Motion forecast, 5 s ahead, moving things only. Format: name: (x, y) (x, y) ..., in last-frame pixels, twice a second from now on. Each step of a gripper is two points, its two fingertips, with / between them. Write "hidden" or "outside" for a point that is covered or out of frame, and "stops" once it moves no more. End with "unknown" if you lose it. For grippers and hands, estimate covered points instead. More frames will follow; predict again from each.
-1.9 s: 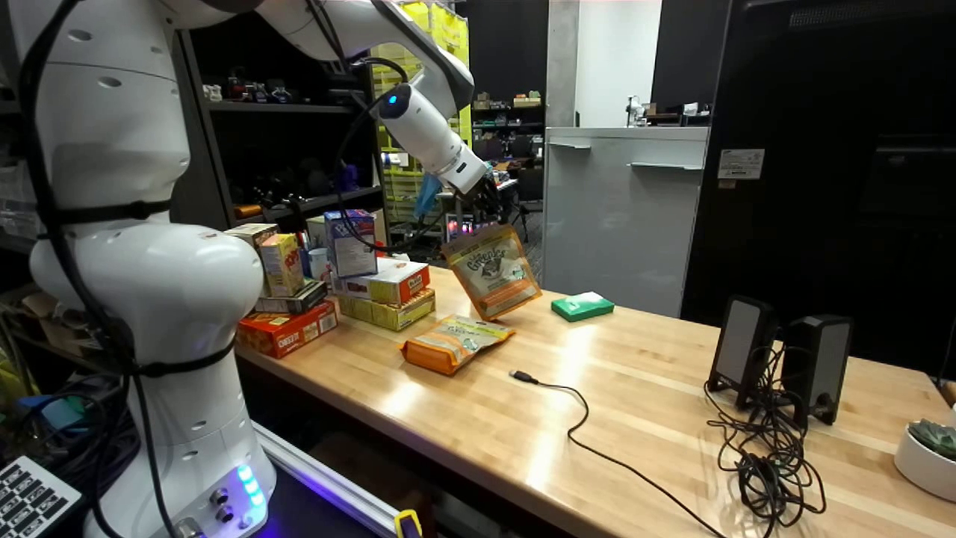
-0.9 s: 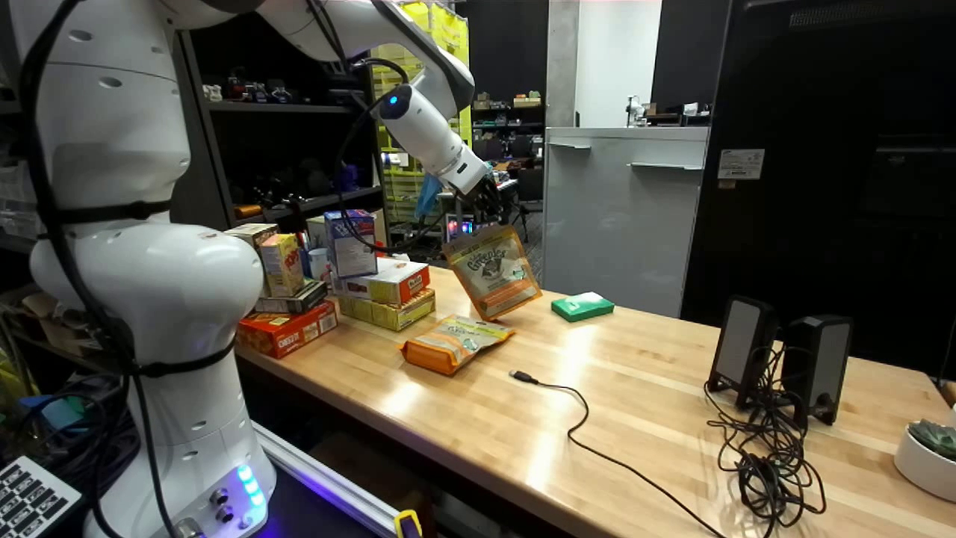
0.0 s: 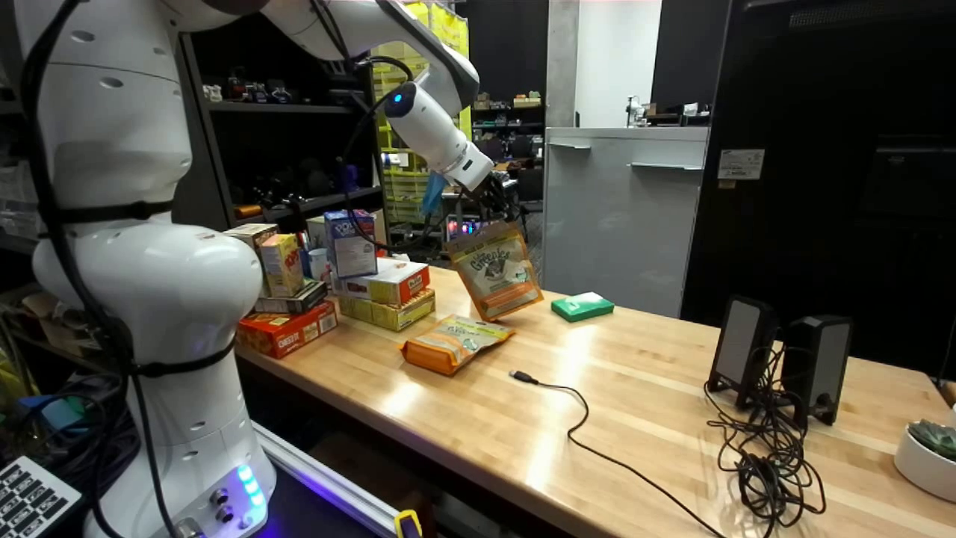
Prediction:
gripper: (511, 220)/(511, 219) (515, 219)/(515, 218) (521, 217)/(521, 216) (528, 218)/(528, 218) (540, 227)/(540, 227) stops

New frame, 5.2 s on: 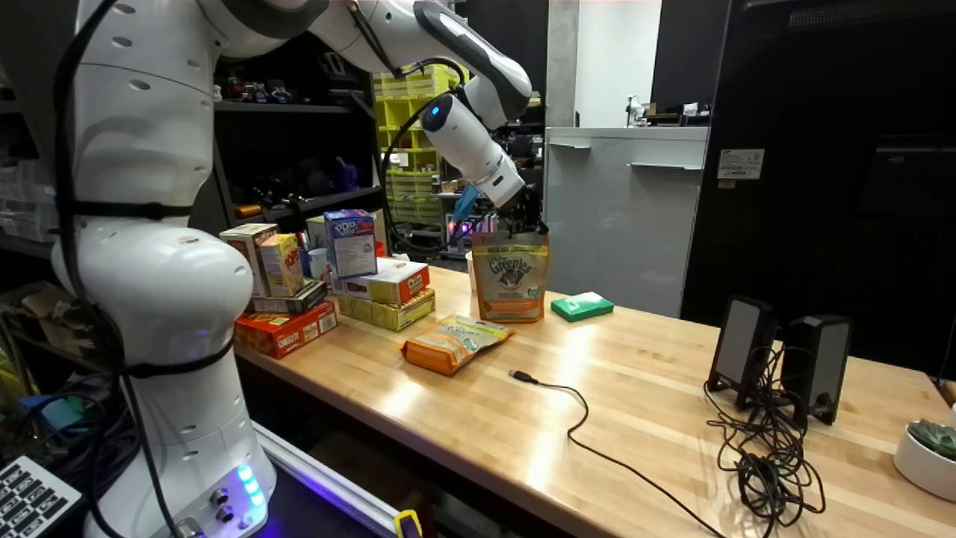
gripper: (544, 233)/(544, 232) (544, 234)/(544, 234) (545, 236)/(547, 231) (542, 237)/(548, 215) (537, 227)/(543, 195) (529, 227)/(525, 198) (539, 211)/(527, 186) (556, 184)/(536, 166) (547, 193)/(524, 178) (514, 236)/(506, 209) (510, 250)/(518, 216)

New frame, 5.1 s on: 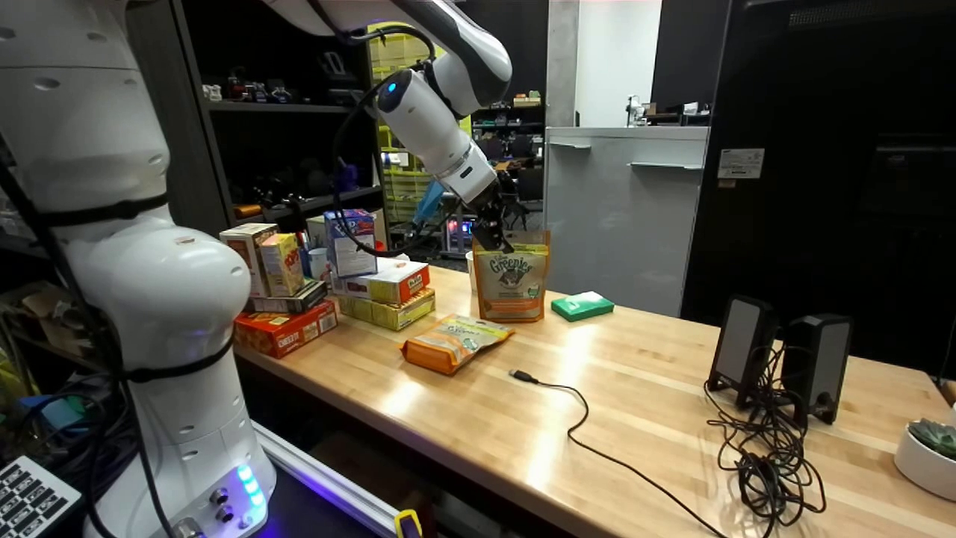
gripper: (511, 251)/(521, 217) (515, 263)/(539, 229) (516, 277)/(551, 248) (513, 292)/(554, 273) (499, 304)/(539, 300) (475, 306)/(508, 312) (461, 294)/(490, 302) (460, 294)/(489, 302) (460, 296)/(489, 304) (464, 309)/(489, 324) (454, 311)/(471, 332)

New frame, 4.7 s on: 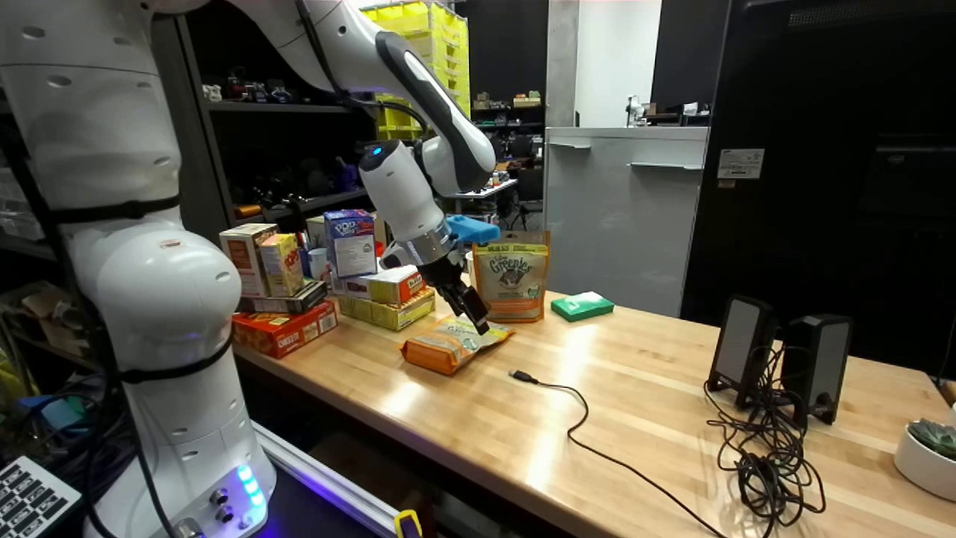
gripper: (462, 315)/(484, 331) (447, 306)/(461, 329) (420, 304)/(425, 330) (403, 280)/(415, 306) (384, 261)/(409, 283) (366, 260)/(401, 272) (354, 262)/(393, 265) (345, 260)/(386, 258) (332, 270)/(373, 270) (321, 274)/(361, 281) (317, 266)/(354, 280)

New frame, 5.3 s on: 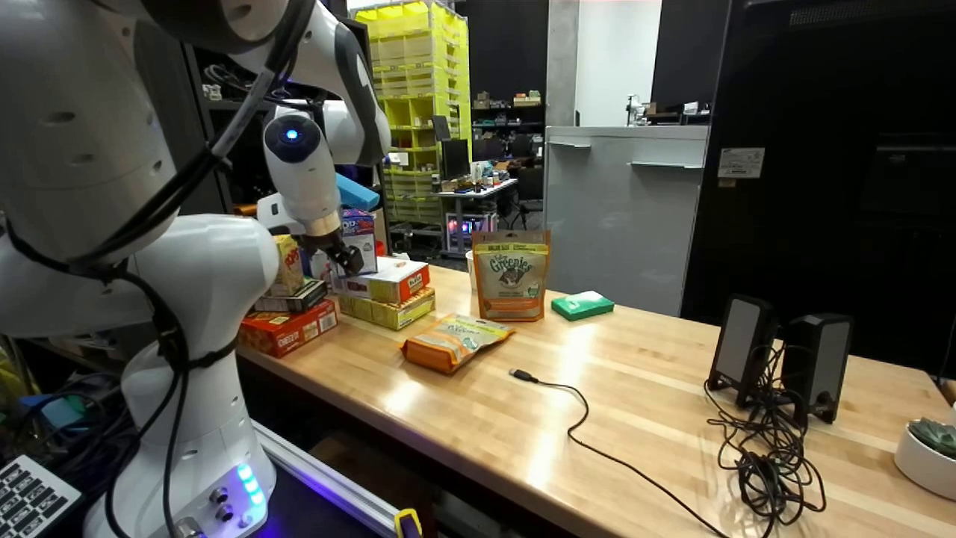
gripper: (315, 255)/(349, 274) (314, 233)/(344, 257) (308, 208)/(335, 235) (294, 185)/(324, 209) (274, 179)/(311, 195) (267, 184)/(308, 186) (281, 183)/(320, 175) (302, 183)/(336, 167) (315, 201)/(343, 180) (310, 214)/(338, 192) (315, 207)/(341, 184)

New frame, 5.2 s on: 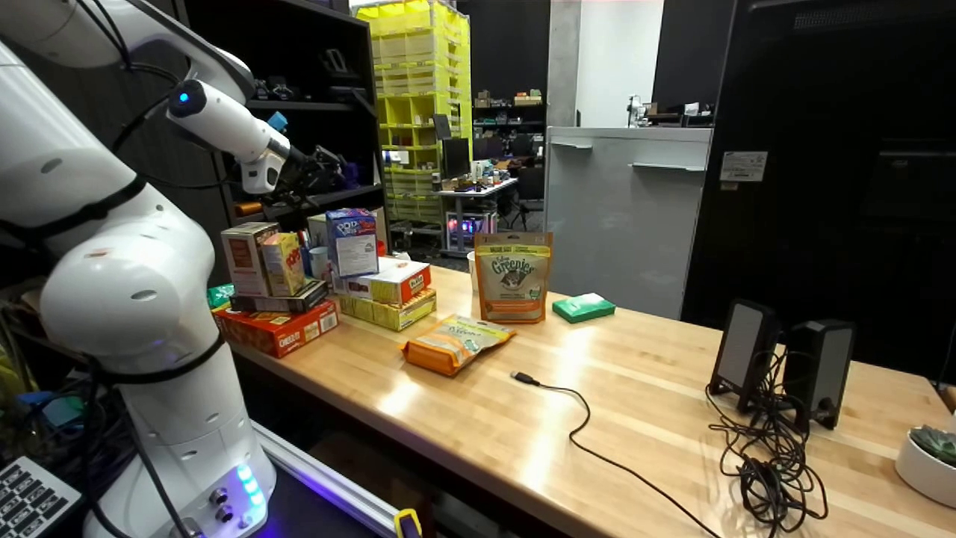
blue Pop-Tarts box: (351, 244) (353, 243) (354, 243) (359, 242) (377, 244) (391, 248) (401, 253) (420, 266) (456, 295) (476, 307) (481, 308)
gripper: (319, 204)/(343, 180) (324, 207)/(348, 182) (334, 244)/(358, 220) (356, 236)/(379, 214) (381, 238)/(402, 216) (398, 237)/(418, 214) (413, 243)/(432, 221) (444, 236)/(461, 214) (477, 224)/(495, 202) (466, 228)/(488, 208) (457, 247)/(485, 231)

